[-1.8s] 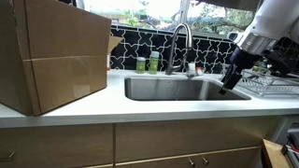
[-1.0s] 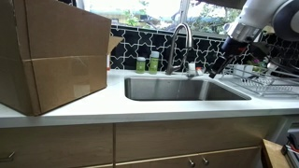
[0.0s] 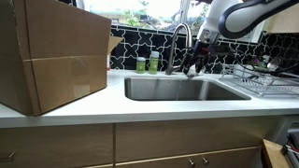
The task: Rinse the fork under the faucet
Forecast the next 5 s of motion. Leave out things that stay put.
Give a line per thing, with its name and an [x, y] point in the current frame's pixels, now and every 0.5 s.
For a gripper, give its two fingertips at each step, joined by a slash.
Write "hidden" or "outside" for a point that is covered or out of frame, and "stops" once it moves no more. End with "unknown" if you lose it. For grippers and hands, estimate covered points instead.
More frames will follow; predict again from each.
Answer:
gripper: [197, 72]/[186, 74] [186, 86]/[174, 84] [176, 96]/[164, 94] [174, 103]/[161, 102] [170, 108]/[157, 108] [169, 110]/[156, 110] [169, 110]/[157, 111] [167, 114]/[159, 115] [164, 115]/[161, 115] [163, 115]/[162, 115] [162, 110]/[161, 110]

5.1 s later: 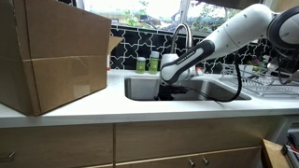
gripper: [163, 110]/[162, 110] [177, 107]/[176, 107] [177, 107]/[176, 107] [182, 105]/[182, 105] [187, 100]/[186, 100] [188, 99]/[188, 99] [189, 99]/[189, 99] stops

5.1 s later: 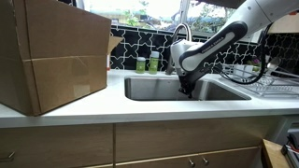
metal fork: [194, 98] [193, 98] [193, 98] [193, 97] [192, 97] [191, 96] stops
gripper: [190, 97]/[190, 98] [189, 97]/[189, 97] [190, 96]/[189, 97] [189, 95]/[188, 96] [188, 95]/[187, 95] [186, 94]/[186, 94] stops

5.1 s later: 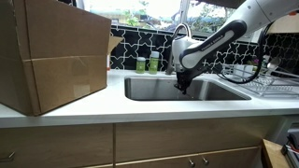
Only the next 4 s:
gripper: [185, 94]/[184, 94] [185, 94]/[185, 94] [184, 94]/[184, 94] [179, 100]/[178, 100] [173, 104]/[172, 105] [170, 107]/[169, 107] [169, 108]/[168, 108] [171, 105]/[165, 107] [174, 93]/[161, 94]

